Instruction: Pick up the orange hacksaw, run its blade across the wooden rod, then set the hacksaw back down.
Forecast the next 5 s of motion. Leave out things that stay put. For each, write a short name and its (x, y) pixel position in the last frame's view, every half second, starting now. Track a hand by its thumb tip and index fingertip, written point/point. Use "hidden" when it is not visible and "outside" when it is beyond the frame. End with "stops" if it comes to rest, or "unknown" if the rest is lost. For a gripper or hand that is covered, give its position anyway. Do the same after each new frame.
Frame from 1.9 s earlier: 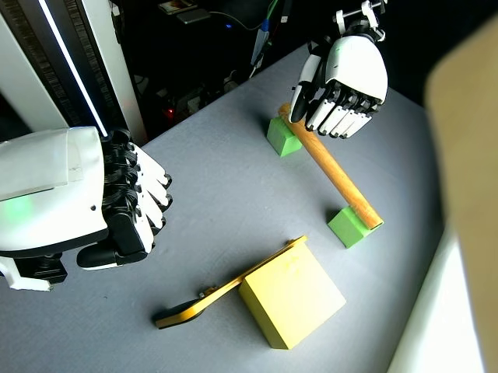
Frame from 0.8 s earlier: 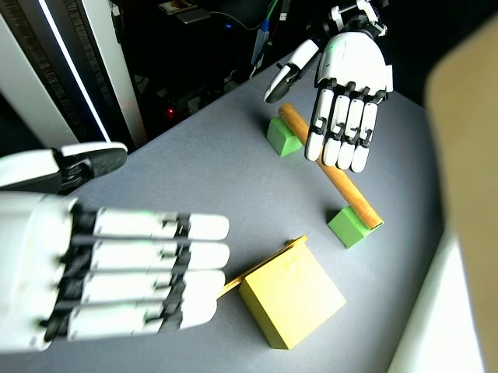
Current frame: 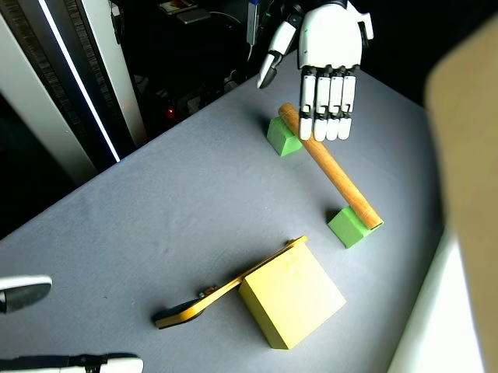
left robot hand: (51, 284)/(142, 364) (89, 281)/(173, 333) (86, 312)/(167, 368) (115, 308)/(193, 358) (141, 297)/(216, 337) (158, 288)/(232, 323) (171, 283)/(242, 316) (181, 280)/(250, 312) (186, 278)/(253, 308) (190, 279)/(254, 309) (190, 278)/(246, 301)
right robot hand: (260, 87)/(304, 139) (259, 75)/(303, 126) (258, 74)/(296, 122) (260, 78)/(298, 125) (260, 80)/(296, 126) (258, 80)/(293, 127) stops

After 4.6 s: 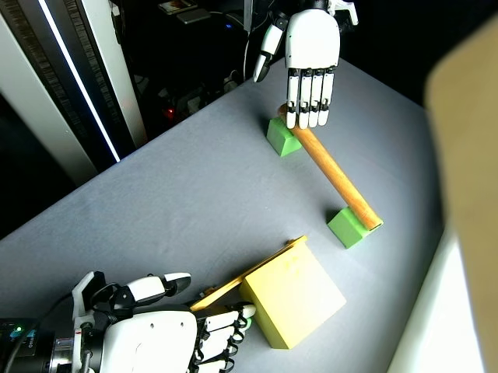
orange hacksaw: (226, 287) (223, 278) (219, 268) (223, 255) (255, 227) (287, 198) (301, 187) (304, 190) stops
left robot hand: (191, 279)/(254, 309) (190, 277)/(244, 299) (190, 276)/(234, 289) (195, 269)/(231, 276) (222, 242)/(260, 248) (250, 214)/(288, 221) (264, 201)/(303, 207) (271, 201)/(308, 207) (276, 201)/(311, 207) (281, 200)/(314, 206) (280, 197)/(309, 205)

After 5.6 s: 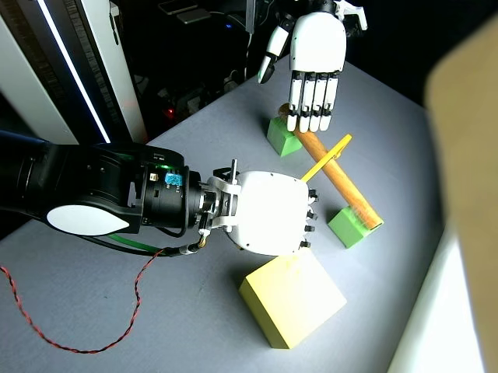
orange hacksaw: (296, 190) (299, 190) (302, 189) (305, 194) (308, 203) (315, 201) (331, 192) (327, 189) (308, 189) (291, 195) (275, 217)
left robot hand: (276, 191)/(302, 200) (282, 191)/(306, 201) (287, 191)/(311, 201) (293, 192)/(316, 204) (298, 195)/(320, 209) (308, 190)/(330, 206) (323, 183)/(345, 199) (319, 180)/(341, 196) (300, 180)/(323, 195) (282, 184)/(306, 200) (262, 202)/(289, 217)

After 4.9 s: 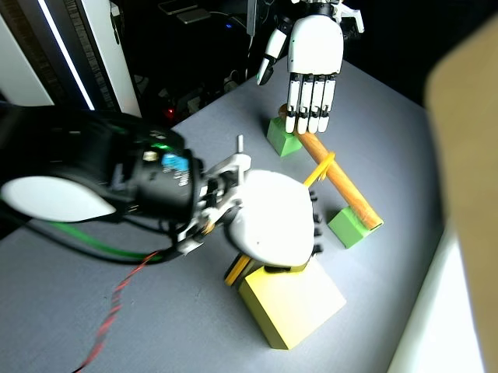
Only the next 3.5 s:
orange hacksaw: (281, 218) (250, 214) (205, 219) (202, 213) (195, 209) (196, 217) (199, 227) (202, 237)
left robot hand: (269, 204)/(296, 218) (235, 197)/(265, 214) (184, 207)/(220, 224) (170, 214)/(213, 229) (155, 208)/(200, 224) (154, 194)/(210, 207) (156, 179)/(227, 188) (159, 163)/(243, 169)
right robot hand: (259, 84)/(289, 132) (259, 84)/(289, 132) (259, 85)/(289, 132) (259, 85)/(289, 132) (259, 85)/(289, 132) (253, 82)/(282, 131) (246, 79)/(272, 130) (239, 76)/(263, 128)

